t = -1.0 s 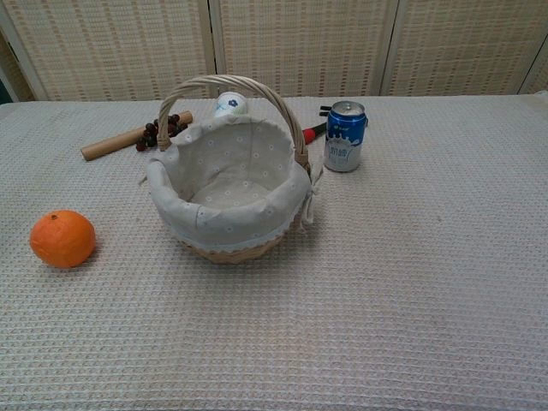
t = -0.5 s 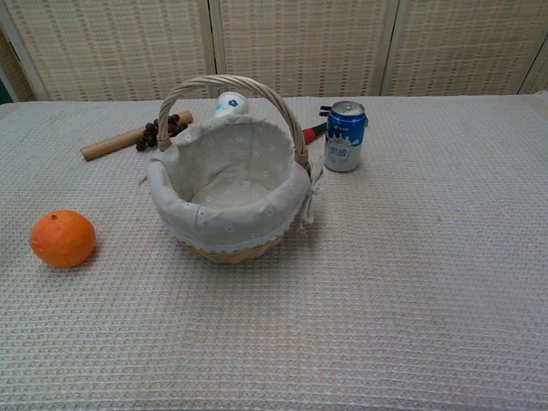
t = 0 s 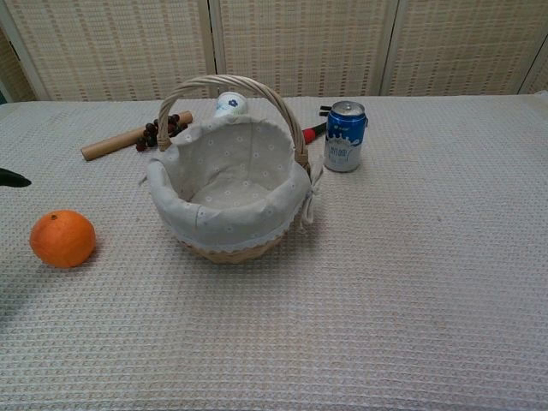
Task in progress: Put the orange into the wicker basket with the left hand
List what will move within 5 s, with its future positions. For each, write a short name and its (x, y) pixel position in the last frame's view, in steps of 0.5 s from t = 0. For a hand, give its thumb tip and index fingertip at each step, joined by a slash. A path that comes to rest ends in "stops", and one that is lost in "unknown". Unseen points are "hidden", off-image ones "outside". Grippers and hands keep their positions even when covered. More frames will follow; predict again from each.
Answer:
orange: (63, 239) (63, 239) (63, 240) (54, 221) (0, 140) (93, 116) (149, 140) (138, 114) (180, 132) (202, 142) (195, 144)
left robot hand: (0, 250)/(31, 182) (42, 254)/(87, 190) (66, 269)/(110, 208) (74, 242)/(95, 212) (26, 158)/(39, 132) (122, 136)/(136, 111) (175, 159)/(186, 135) (164, 135)/(177, 110) (209, 152)/(218, 125) (230, 161)/(240, 132) (223, 163)/(236, 89)

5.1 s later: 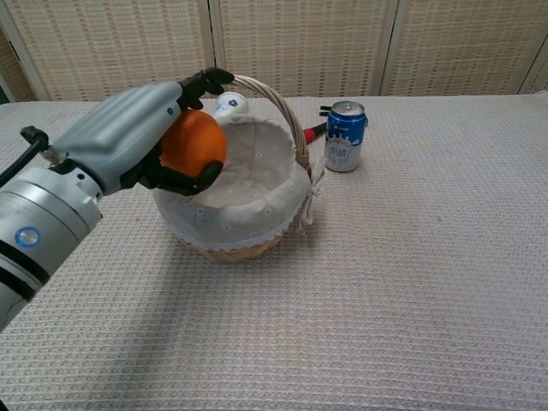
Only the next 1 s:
orange: (193, 144) (236, 196) (253, 176)
left robot hand: (220, 164)/(234, 78) (226, 177)/(241, 77) (152, 184)/(181, 85)

